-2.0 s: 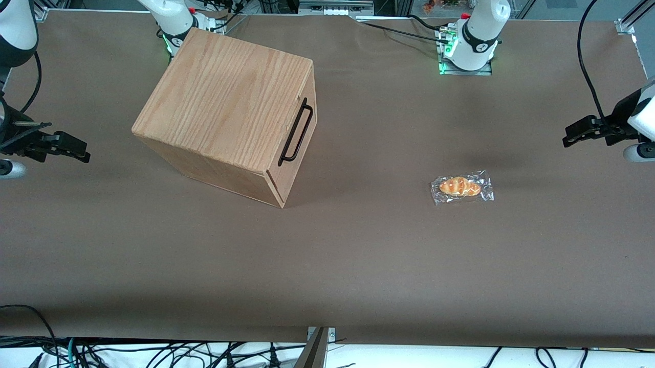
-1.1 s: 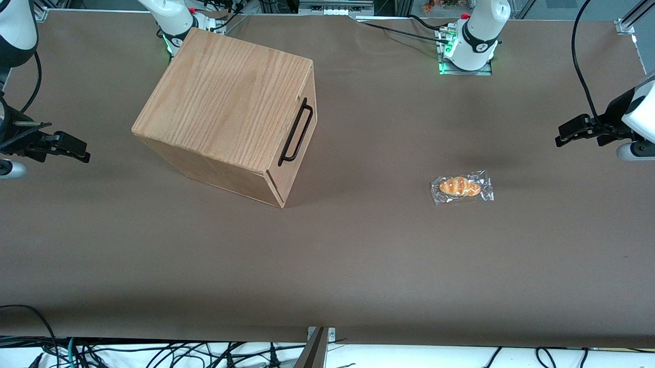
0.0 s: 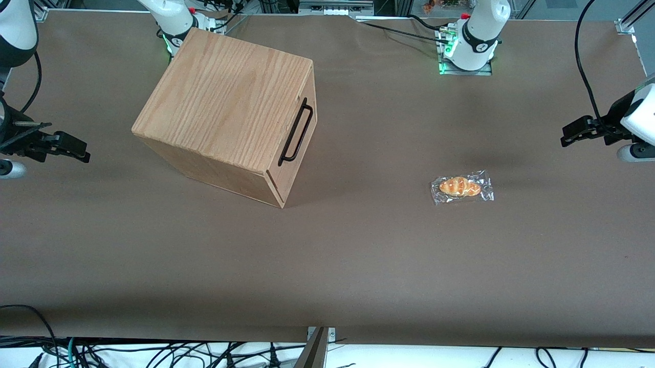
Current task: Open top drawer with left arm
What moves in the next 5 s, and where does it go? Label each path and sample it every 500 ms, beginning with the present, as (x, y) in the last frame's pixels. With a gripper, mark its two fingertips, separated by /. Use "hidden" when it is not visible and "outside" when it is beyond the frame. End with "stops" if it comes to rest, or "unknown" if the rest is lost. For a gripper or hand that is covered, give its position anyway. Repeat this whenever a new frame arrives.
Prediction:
gripper: (565, 143)/(605, 140) (563, 142)/(603, 140) (539, 134)/(577, 135) (492, 126)/(528, 129) (455, 119)/(492, 121) (424, 112)/(460, 113) (392, 111)/(429, 111) (362, 105)/(399, 105) (337, 106)/(372, 105) (324, 115)/(358, 114) (310, 121)/(344, 122)

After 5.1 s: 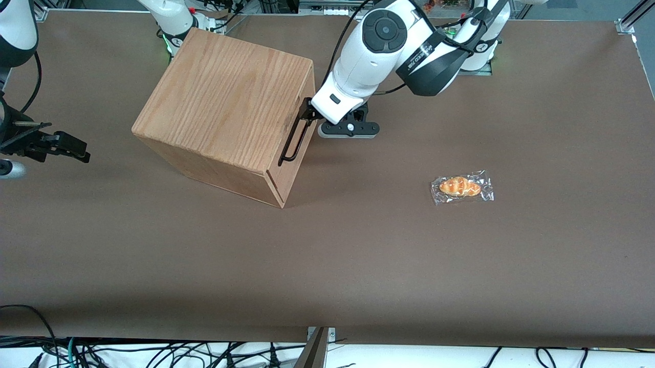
wooden top drawer with black handle: (242, 121) (242, 121) (242, 121) (242, 121) (242, 121) (242, 121) (242, 121) (243, 121) (247, 122) (258, 125) (267, 128)
gripper: (309, 123)/(342, 123) (306, 125)/(339, 126) (304, 130)/(337, 133) (299, 133)/(330, 136) (299, 134)/(330, 137) (299, 134)/(330, 138) (300, 136)/(331, 140) (303, 138)/(334, 142) (305, 139)/(337, 143) (317, 143)/(348, 147) (327, 146)/(359, 150)

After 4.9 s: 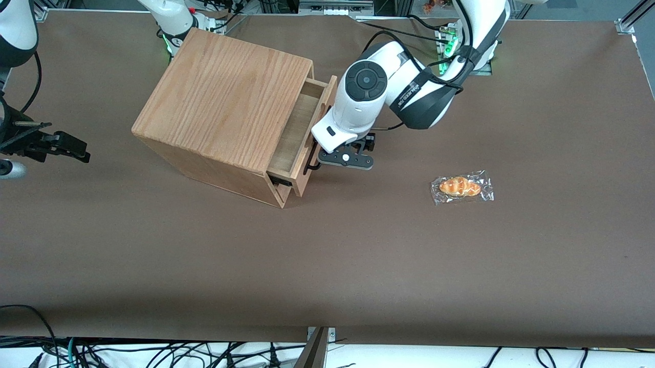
wooden top drawer with black handle: (265, 128) (278, 132) (288, 135) stops
gripper: (326, 145)/(357, 150) (339, 151)/(370, 156) (346, 156)/(378, 161) (348, 157)/(380, 161) (349, 157)/(381, 162) (357, 153)/(390, 157) (373, 150)/(408, 153) (431, 163)/(468, 159) (495, 166)/(536, 161) (533, 167)/(575, 163) (555, 157)/(598, 153)

